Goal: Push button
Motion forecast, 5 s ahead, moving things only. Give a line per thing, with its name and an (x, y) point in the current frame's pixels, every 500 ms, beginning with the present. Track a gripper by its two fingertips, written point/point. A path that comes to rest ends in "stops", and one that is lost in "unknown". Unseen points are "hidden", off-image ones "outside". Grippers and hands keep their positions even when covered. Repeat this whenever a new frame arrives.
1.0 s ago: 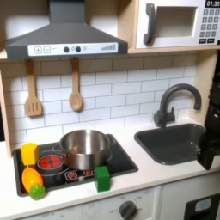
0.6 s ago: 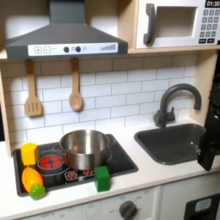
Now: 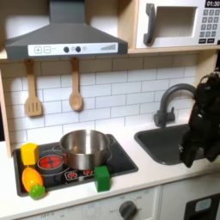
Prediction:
gripper: (185, 164)/(204, 159) (162, 154)/(180, 149) (141, 141)/(157, 137) (127, 123)/(131, 122) (116, 111)/(116, 111) (108, 96)/(108, 96) (94, 81)/(94, 81) (87, 69)/(87, 69) (82, 61)/(82, 61) (79, 54)/(79, 54) (76, 54)/(76, 54)

